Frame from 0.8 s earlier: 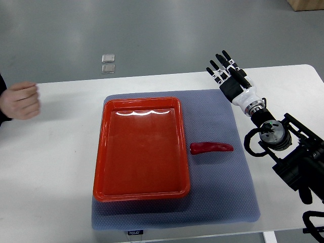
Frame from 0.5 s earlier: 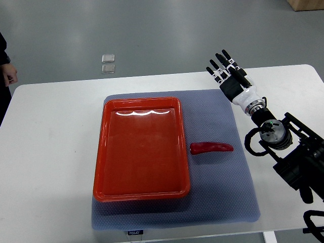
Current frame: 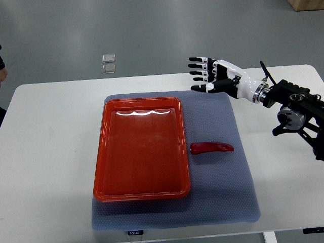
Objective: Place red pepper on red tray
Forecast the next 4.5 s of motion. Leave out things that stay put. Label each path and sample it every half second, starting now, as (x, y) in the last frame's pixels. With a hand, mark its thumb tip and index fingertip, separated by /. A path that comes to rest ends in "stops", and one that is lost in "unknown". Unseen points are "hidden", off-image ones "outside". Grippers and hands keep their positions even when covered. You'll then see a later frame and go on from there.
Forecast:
red pepper: (211, 148) (211, 148) (212, 145) (217, 129) (223, 112) (196, 100) (152, 122) (135, 143) (137, 152) (137, 152)
right robot hand: (192, 88)/(190, 59) (205, 127)/(194, 97) (217, 154)/(200, 124) (221, 136)/(210, 109) (225, 118)/(220, 94) (200, 104)/(192, 82) (157, 126)/(146, 107) (142, 147)/(125, 124) (147, 144)/(128, 113) (167, 75)/(170, 45)

